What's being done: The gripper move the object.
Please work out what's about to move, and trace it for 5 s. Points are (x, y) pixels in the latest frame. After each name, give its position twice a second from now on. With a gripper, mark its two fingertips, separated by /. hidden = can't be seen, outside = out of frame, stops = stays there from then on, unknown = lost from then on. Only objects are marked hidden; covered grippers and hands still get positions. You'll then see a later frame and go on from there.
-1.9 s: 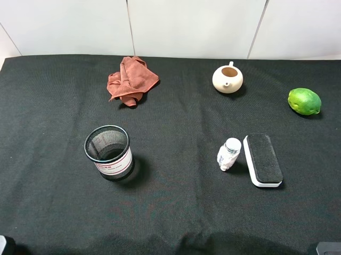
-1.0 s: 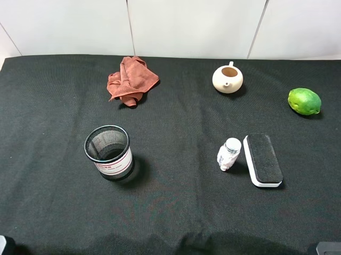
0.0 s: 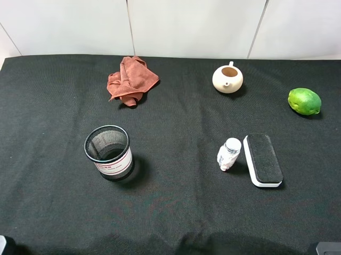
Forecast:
green lime: (305, 101) (305, 101) (305, 101) (305, 101) (305, 101) (305, 101) (305, 101) (305, 101) (305, 101) (307, 99) (316, 87)
black robot gripper: outside outside outside (294, 100)/(306, 75) (296, 101)/(308, 77) (294, 106)/(306, 83) (293, 108)/(305, 86) (292, 109)/(305, 88) (291, 110)/(305, 90) (294, 107)/(305, 90) (300, 94)/(313, 76)

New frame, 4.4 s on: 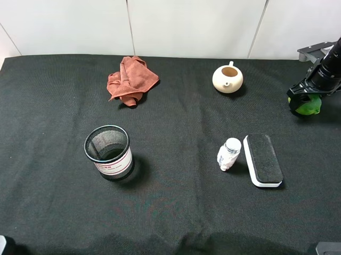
green lime: (305, 101) (314, 89) (321, 78) (309, 74) (263, 78) (218, 88) (185, 96) (173, 102) (163, 110) (160, 121) (157, 131)
black robot gripper: (293, 109)/(304, 93) (299, 96)/(311, 79) (303, 85)/(316, 67) (291, 81)/(305, 62) (246, 88)/(260, 67) (203, 100)/(217, 79) (170, 109)/(184, 87) (159, 114)/(172, 93) (150, 121)/(163, 102) (148, 131)/(161, 112) (145, 141)/(158, 123)

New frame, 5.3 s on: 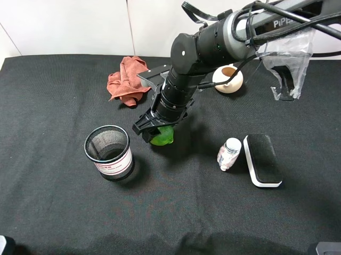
black robot gripper: (145, 141)/(158, 123) (144, 143)/(160, 121) (143, 146)/(162, 117) (150, 145)/(169, 115) (155, 139)/(175, 108) (162, 134)/(182, 101) (173, 127)/(194, 90) (194, 94)/(219, 54) (240, 48)/(272, 3) outside outside

